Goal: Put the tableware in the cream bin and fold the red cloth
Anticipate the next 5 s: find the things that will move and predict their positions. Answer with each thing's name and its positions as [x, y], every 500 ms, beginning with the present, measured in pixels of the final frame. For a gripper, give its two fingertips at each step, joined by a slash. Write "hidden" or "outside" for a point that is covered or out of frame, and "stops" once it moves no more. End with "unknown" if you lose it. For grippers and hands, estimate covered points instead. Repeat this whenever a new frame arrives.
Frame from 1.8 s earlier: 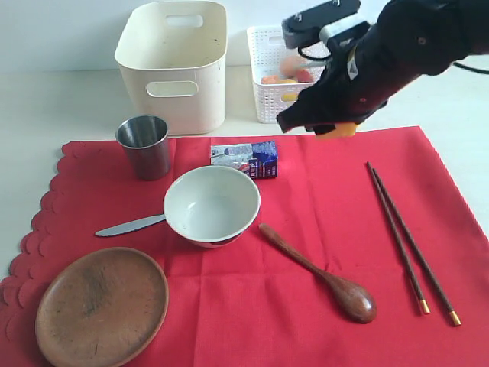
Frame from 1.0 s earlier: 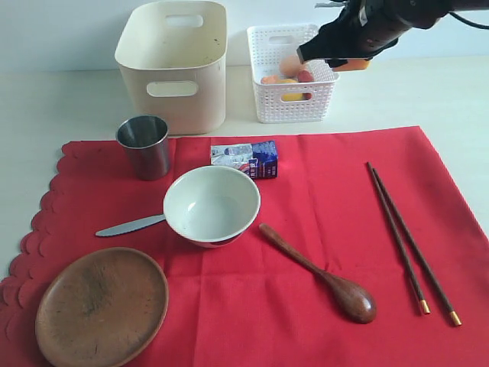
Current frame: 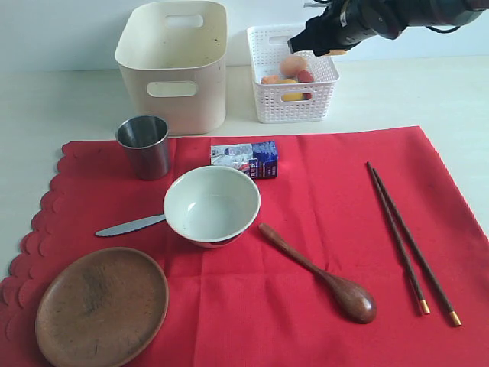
yellow cheese wedge: [333, 49] [313, 58] [293, 68] [277, 75] [277, 75] hidden hidden [277, 75] hidden hidden [277, 75]
blue and white milk carton: [244, 160] [244, 160] [244, 160] [244, 160] [244, 160] [244, 160] [244, 160] [244, 160] [243, 135] [256, 85] [286, 15]
robot's right gripper: [310, 42]/[339, 31] [290, 43]/[317, 37] [270, 45]/[308, 35] [312, 45]/[347, 31] [316, 47]/[317, 47] [260, 143]/[269, 113] [261, 163]/[266, 126] [254, 181]/[256, 150] [258, 168]/[258, 138] [261, 94]/[269, 60] [288, 44]/[313, 23]

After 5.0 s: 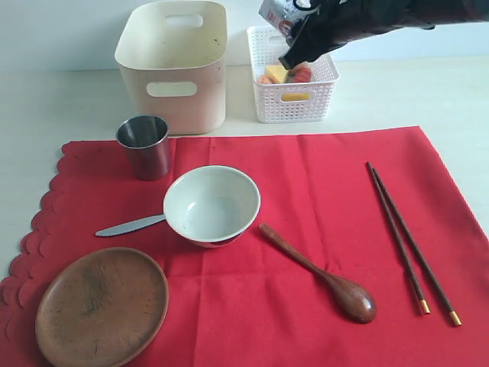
blue and white milk carton: [286, 15] [291, 20] [306, 61] [308, 67] [307, 66] [307, 66] [307, 66] hidden hidden [307, 66] [307, 66]
robot's right gripper: [288, 44]/[313, 23] [284, 42]/[311, 29] [284, 44]/[320, 30] [276, 24]/[313, 9] outside [311, 6]/[312, 6] [263, 61]/[264, 61] [268, 113]/[268, 113] [230, 166]/[245, 137] [214, 190]/[236, 146] [222, 189]/[232, 167]

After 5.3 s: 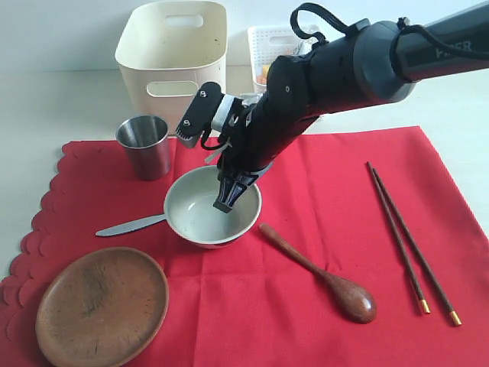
white bowl: [212, 206] [213, 203] [206, 163] [201, 14] [194, 48] [185, 69] [181, 75] [181, 75] [181, 75] hidden [181, 75]
robot's right gripper: [224, 181]/[228, 172] [224, 167]/[226, 163] [217, 123]/[219, 120] outside [208, 8]/[211, 7] [196, 18]/[224, 12] outside [169, 83]/[189, 59] [128, 145]/[143, 116] [122, 148]/[137, 120] [127, 166]/[141, 138]

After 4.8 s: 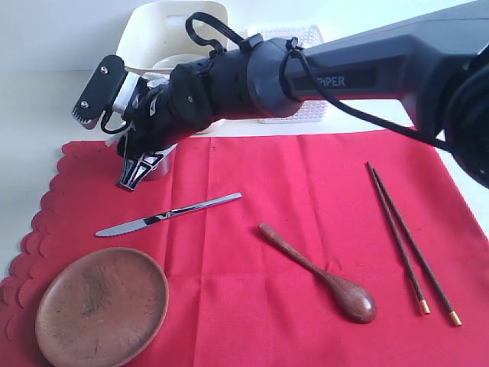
steel cup: [144, 147] [149, 142] [137, 98] [125, 44] hidden hidden hidden hidden hidden [189, 67] [189, 67]
robot's right gripper: [124, 157]/[139, 130] [130, 153]/[135, 144] [119, 121]/[122, 117] [96, 32]/[99, 27] outside outside [161, 11]/[165, 8] [168, 33]/[172, 31] [163, 36]/[178, 25] [158, 35]/[182, 18] [149, 8]/outside

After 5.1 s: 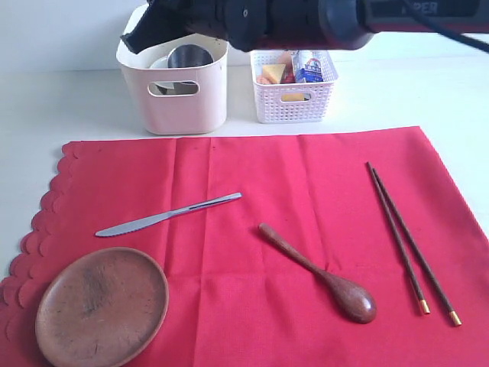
steel table knife: [167, 216] [167, 216] [167, 216] [167, 216] [167, 216] [167, 216] [170, 219] [182, 220] [191, 196] [191, 196] [190, 189]
robot's right gripper: outside outside [146, 62]/[146, 61] [155, 166]/[155, 166] [170, 193]/[171, 190] [161, 228]/[165, 200] [164, 230]/[165, 216] [174, 222]/[174, 215] [177, 206]/[178, 206] [193, 192]/[203, 168] [188, 202]/[199, 179]

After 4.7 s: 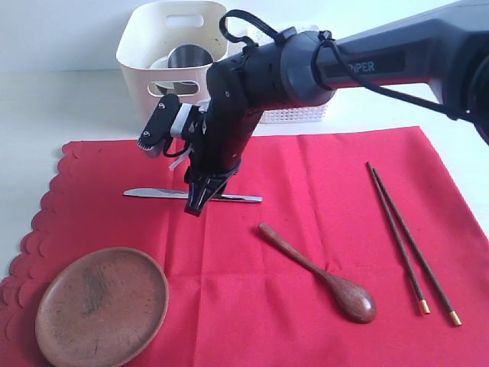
white bowl: [180, 76] [180, 76] [180, 76] [180, 76] [180, 76] [180, 76] [184, 72] [183, 70] [186, 69] stops
steel cup: [189, 67] [189, 67] [189, 67] [189, 67] [189, 67] [189, 67] [184, 78] hidden hidden hidden hidden
steel table knife: [191, 196] [190, 186] [189, 177] [186, 139] [179, 46] [166, 26] [145, 53] [152, 69] hidden hidden hidden
robot's right gripper: [196, 196]/[207, 172] [190, 211]/[201, 188] [197, 202]/[200, 195] [185, 153]/[188, 147] [158, 27]/[165, 23] [158, 13]/[165, 9] [146, 18]/[176, 2] outside outside [225, 3]/[225, 3] [323, 26]/[323, 26]

